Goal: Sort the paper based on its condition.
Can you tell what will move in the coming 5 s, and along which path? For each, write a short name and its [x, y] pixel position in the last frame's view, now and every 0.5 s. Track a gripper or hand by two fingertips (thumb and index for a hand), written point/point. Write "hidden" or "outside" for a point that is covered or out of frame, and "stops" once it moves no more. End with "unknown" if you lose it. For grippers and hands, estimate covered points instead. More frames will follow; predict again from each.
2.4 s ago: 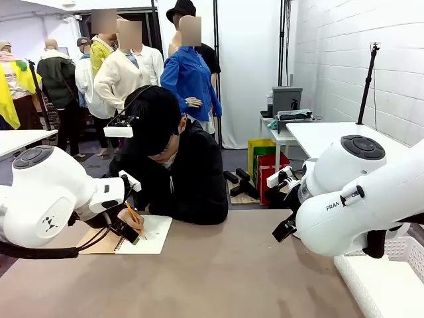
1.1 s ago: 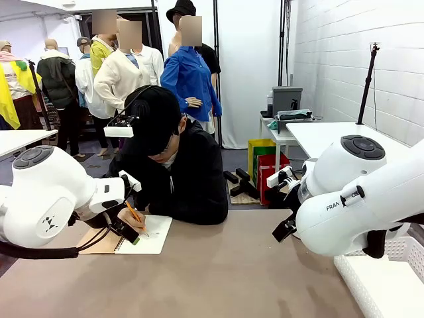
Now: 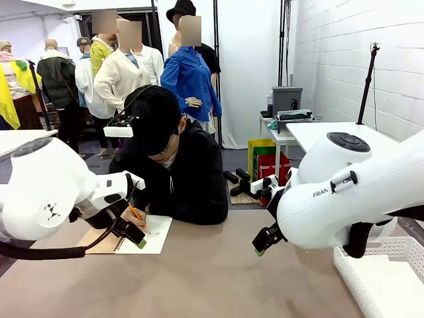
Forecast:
orange pencil: [138, 217] [137, 217] [136, 217] [136, 218] [135, 218] [132, 218] [124, 218] [118, 218] stops
hand on the left: [145, 222]/[144, 227] [144, 223]/[143, 227] [144, 224]/[142, 228] [143, 224]/[141, 228] [142, 225]/[140, 229] [139, 224]/[137, 228] [132, 224]/[129, 227] [126, 224]/[123, 227] [126, 224]/[125, 227] [126, 224]/[127, 229] [125, 225]/[129, 231]
hand on the right: outside outside outside outside outside outside [151, 207]/[149, 210] [157, 208]/[154, 210] [163, 204]/[159, 207] [160, 195]/[156, 200] [158, 186]/[154, 192]
robot's left gripper: [147, 246]/[126, 235] [139, 226]/[119, 214] [112, 189]/[92, 176] [99, 169]/[77, 156] [97, 169]/[77, 155] [82, 160]/[66, 147] [68, 151]/[51, 138] [68, 154]/[51, 140] [66, 158]/[50, 144] [65, 155]/[49, 141] [64, 153]/[48, 139]
robot's right gripper: [284, 241]/[259, 253] [273, 224]/[246, 236] [257, 195]/[230, 209] [256, 180]/[230, 193] [251, 178]/[224, 187] [239, 163]/[214, 169] [242, 154]/[219, 162] [242, 154]/[219, 162] [245, 149]/[221, 157] [252, 140]/[228, 149] [253, 139]/[229, 148]

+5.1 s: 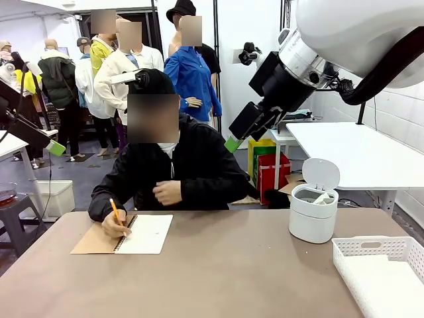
orange pencil: [119, 219] [132, 219] [134, 220] [134, 219] [133, 219] [133, 219] [134, 219] [133, 219] [117, 219] [111, 226] [115, 230]
hand on the left: [125, 225]/[129, 232] [140, 227]/[138, 231] [142, 227]/[141, 231] [141, 226]/[140, 230] [141, 226]/[140, 230] [141, 226]/[140, 230] [142, 226]/[140, 230] [141, 226]/[140, 230] [123, 224]/[119, 228] [114, 232]/[111, 238] [119, 237]/[118, 244]
hand on the right: [157, 184]/[154, 191] [152, 242]/[150, 256] [152, 242]/[150, 256] [152, 242]/[150, 256] [152, 242]/[150, 256] [152, 242]/[150, 256] [152, 242]/[150, 256] [152, 242]/[150, 256] [151, 242]/[150, 255] [149, 234]/[146, 247] [148, 227]/[144, 240]

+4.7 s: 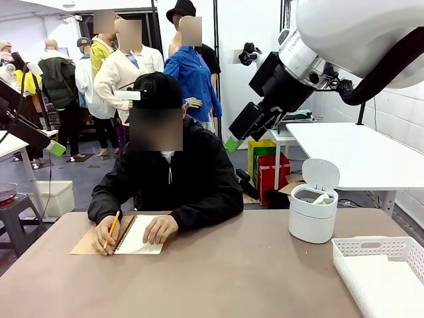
white notebook page: [144, 234] [144, 233] [144, 233] [144, 233] [144, 232] [144, 232] [144, 231] [145, 227] [146, 225] [151, 223] [156, 217]
orange pencil: [111, 231] [118, 229] [125, 227] [131, 226] [123, 222] [115, 219] [109, 220] [113, 234] stops
hand on the left: [115, 238]/[113, 245] [122, 237]/[121, 244] [129, 235]/[130, 243] [136, 233]/[138, 242] [128, 229]/[129, 238] [120, 224]/[120, 233] [116, 224]/[112, 235] [124, 237]/[110, 257] stops
hand on the right: [147, 229]/[144, 242] [148, 225]/[143, 238] [149, 221]/[143, 234] [150, 217]/[142, 231] [151, 219]/[144, 232] [152, 222]/[145, 234] [154, 223]/[146, 235] [160, 223]/[150, 235] [165, 220]/[156, 229] [166, 218]/[164, 227] [176, 216]/[166, 228]

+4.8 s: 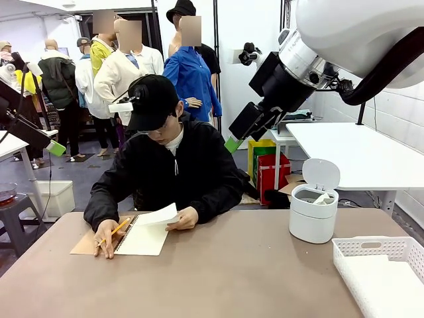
white notebook page: [157, 217] [156, 217] [148, 214] [140, 211] [162, 201] [177, 192] [168, 192] [168, 191] [178, 188] [221, 191] [247, 236]
orange pencil: [113, 233] [113, 232] [112, 222] [111, 213] [140, 202] [163, 194] [161, 193] [161, 191] [161, 189] [132, 190] [131, 197]
hand on the left: [123, 234]/[111, 257] [123, 233]/[111, 256] [122, 221]/[116, 238] [120, 210]/[120, 219] [148, 196]/[146, 203] [171, 183]/[168, 188] [170, 180]/[169, 185] [163, 181]/[166, 189] [163, 184]/[170, 191] [138, 188]/[130, 191] [133, 195]/[126, 201]
hand on the right: [176, 216]/[166, 229] [176, 216]/[166, 228] [168, 207]/[163, 220] [161, 198]/[160, 211] [172, 192]/[167, 204] [180, 187]/[171, 197] [171, 185]/[162, 195] [168, 177]/[165, 188] [172, 178]/[171, 189] [215, 184]/[213, 191] [238, 242]/[251, 244]

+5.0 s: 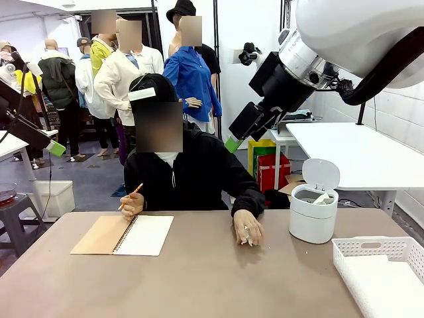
orange pencil: [131, 197] [118, 197] [113, 198] [114, 198] [115, 198] [113, 198] [113, 196] [118, 204] [125, 219] [133, 223] [136, 222]
hand on the left: [133, 195]/[126, 201] [120, 196]/[115, 202] [115, 197]/[112, 203] [116, 197]/[114, 203] [117, 197]/[114, 203] [114, 197]/[112, 203] [116, 193]/[114, 200] [123, 204]/[122, 211] [132, 226]/[133, 232] [140, 230]/[138, 234] [144, 229]/[143, 233]
hand on the right: [238, 242]/[251, 244] [191, 222]/[193, 231] [172, 215]/[170, 226] [225, 201]/[230, 207] [299, 185]/[312, 185] [314, 203]/[323, 204] [299, 190]/[308, 191] [237, 194]/[241, 196] [149, 213]/[142, 219] stops
robot's right gripper: [253, 139]/[229, 148] [253, 139]/[229, 148] [253, 139]/[229, 148] [253, 148]/[230, 156] [247, 178]/[225, 183] [241, 210]/[218, 214] [242, 216]/[220, 221] [244, 218]/[223, 222] [250, 227]/[231, 234] [249, 225]/[232, 235] [245, 230]/[229, 241]

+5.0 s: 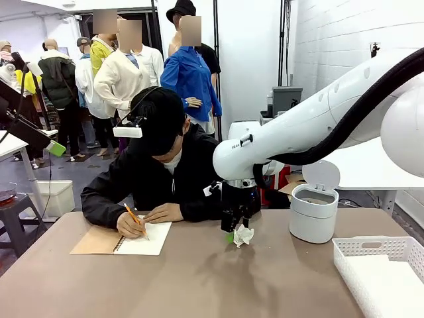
white notebook page: [242, 236] [238, 232] [234, 229] [233, 219] [240, 185] [248, 152] [274, 138] [295, 161] [311, 174] [319, 188] [319, 198]
orange pencil: [136, 222] [136, 222] [136, 221] [135, 221] [130, 220] [131, 219] [128, 219] [139, 213] stops
hand on the left: [144, 229]/[143, 233] [144, 228]/[142, 232] [143, 228]/[142, 232] [142, 227]/[140, 232] [138, 228]/[135, 232] [138, 227]/[136, 231] [134, 228]/[132, 232] [146, 219]/[145, 224] stops
robot's right gripper: [245, 230]/[229, 241] [248, 232]/[235, 245] [246, 236]/[240, 243] [240, 218]/[239, 219] [247, 184]/[246, 184] [259, 152]/[258, 153] [285, 138]/[284, 139] [307, 160]/[306, 161] [327, 174]/[325, 175] [330, 176]/[324, 180] [334, 170]/[317, 183]

